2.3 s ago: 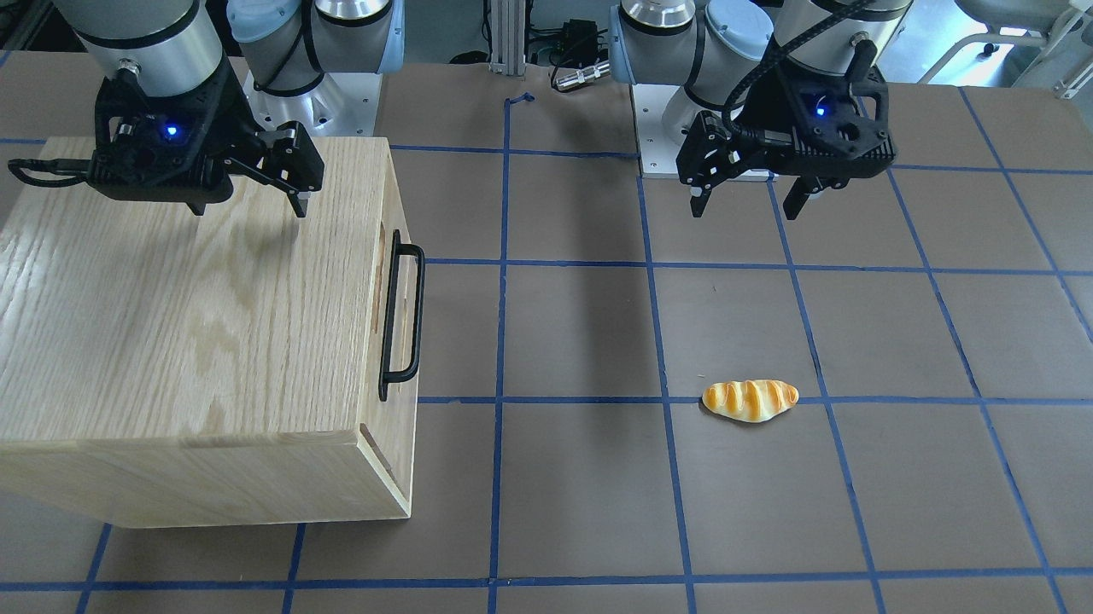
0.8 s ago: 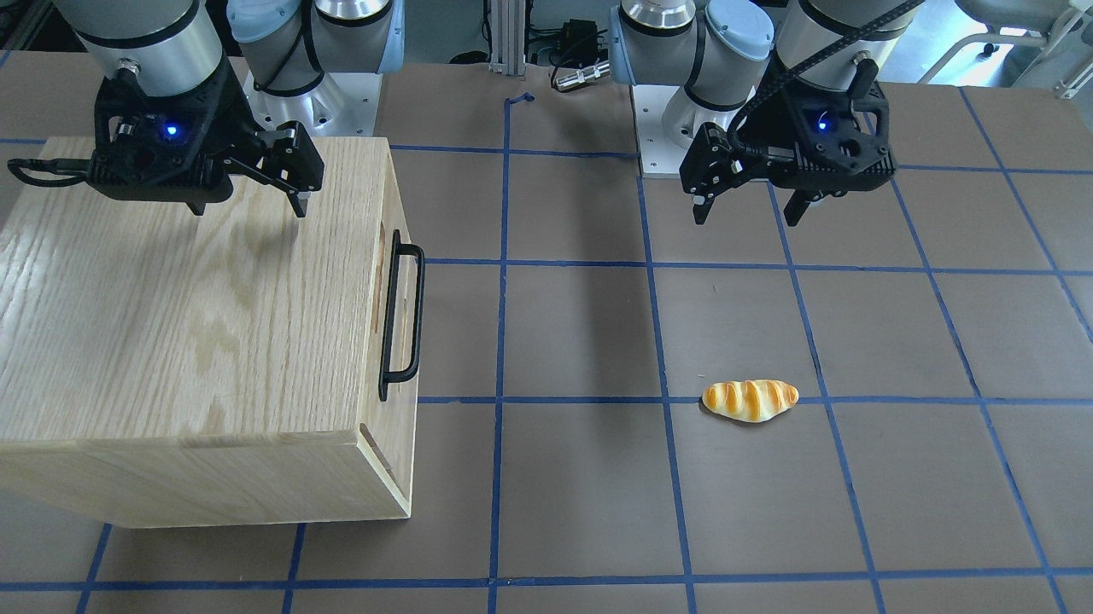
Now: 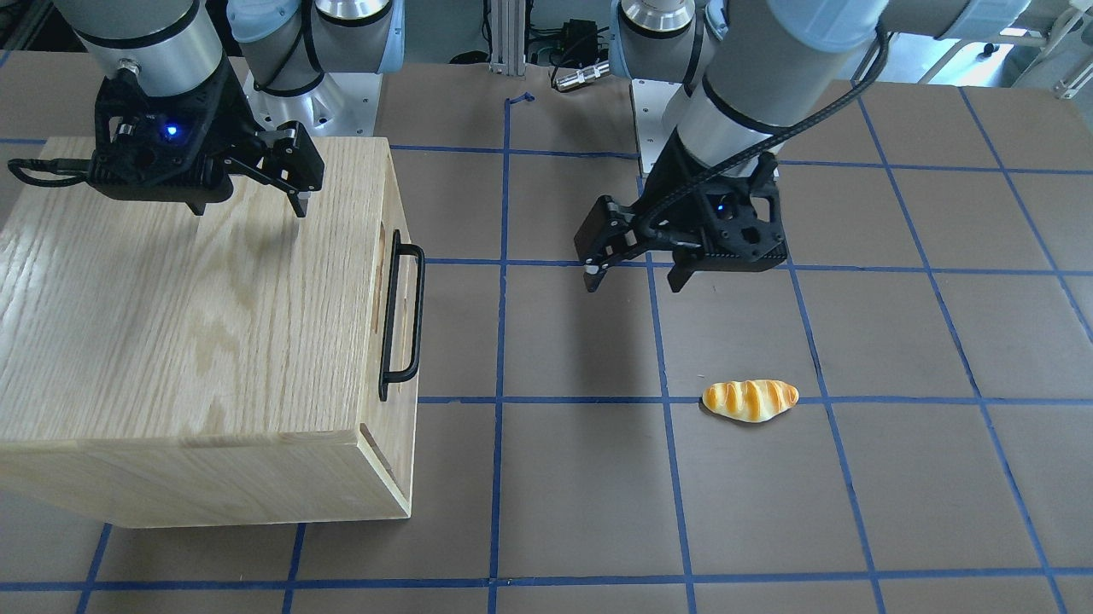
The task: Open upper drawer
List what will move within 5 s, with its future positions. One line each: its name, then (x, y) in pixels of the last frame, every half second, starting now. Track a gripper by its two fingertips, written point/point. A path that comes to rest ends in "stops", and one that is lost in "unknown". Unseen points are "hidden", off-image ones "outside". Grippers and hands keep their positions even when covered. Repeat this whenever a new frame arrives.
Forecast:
upper wooden drawer with black handle: (294, 312) (294, 312) (294, 312) (294, 312) (294, 312) (294, 312) (300, 312) (306, 312) (313, 312) (324, 312) (338, 312)
robot's left gripper: (670, 285)/(594, 285) (564, 296)/(488, 295) (502, 300)/(427, 303) (484, 299)/(410, 302) (484, 303)/(410, 305) (484, 307)/(410, 309) (483, 314)/(410, 315) (495, 319)/(422, 319) (506, 315)/(433, 314) (519, 319)/(445, 316) (533, 323)/(458, 319)

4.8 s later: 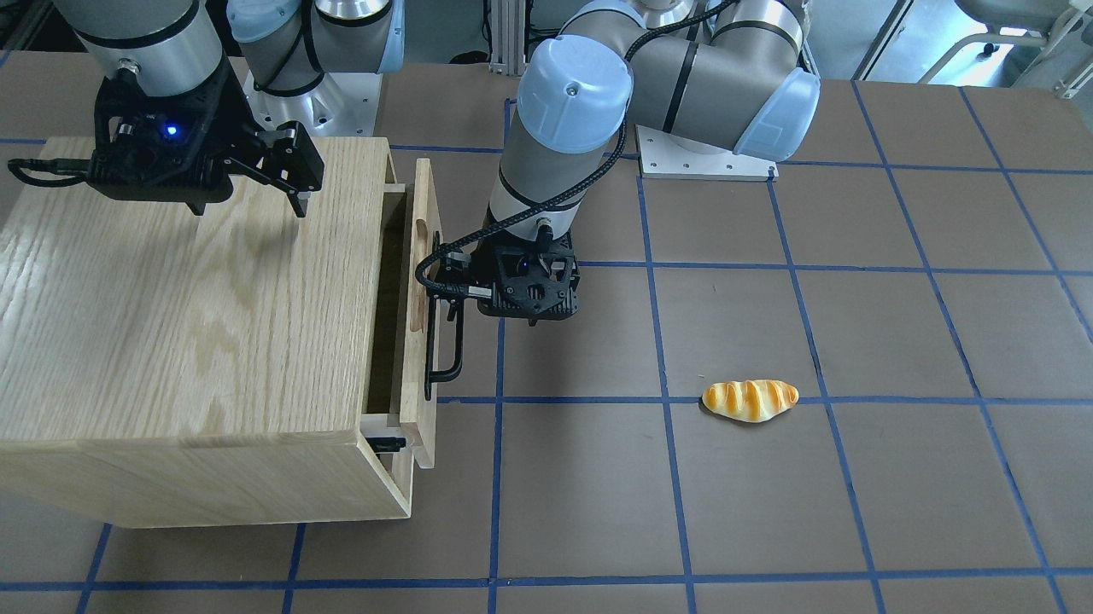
upper wooden drawer with black handle: (330, 312) (347, 312) (365, 312) (381, 312) (396, 312) (411, 312) (419, 312) (426, 312) (434, 312) (442, 312) (450, 312)
robot's left gripper: (527, 321)/(453, 318) (542, 327)/(469, 323) (558, 323)/(484, 319) (580, 314)/(507, 309) (598, 303)/(525, 296) (606, 295)/(533, 289) (609, 295)/(536, 288) (618, 298)/(545, 291) (631, 301)/(558, 294) (645, 297)/(571, 291) (649, 277)/(573, 271)

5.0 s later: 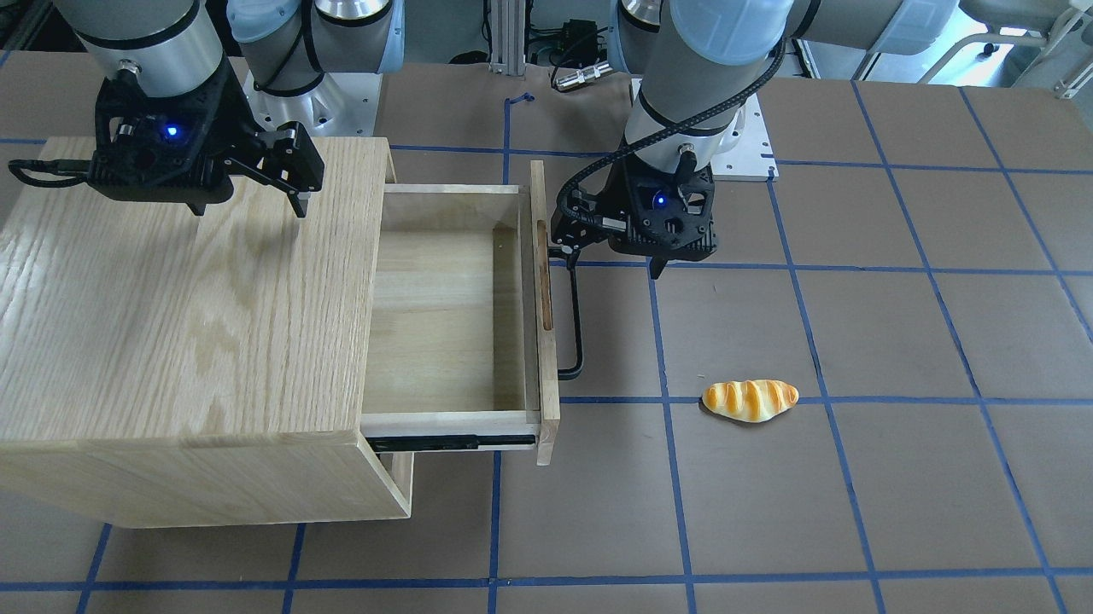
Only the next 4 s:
robot's left gripper: (650, 274)/(574, 267) (696, 227)/(618, 222) (806, 207)/(724, 208) (821, 210)/(740, 213) (824, 212)/(742, 215) (822, 211)/(741, 214) (819, 208)/(737, 210) (816, 210)/(734, 212) (809, 210)/(728, 211)

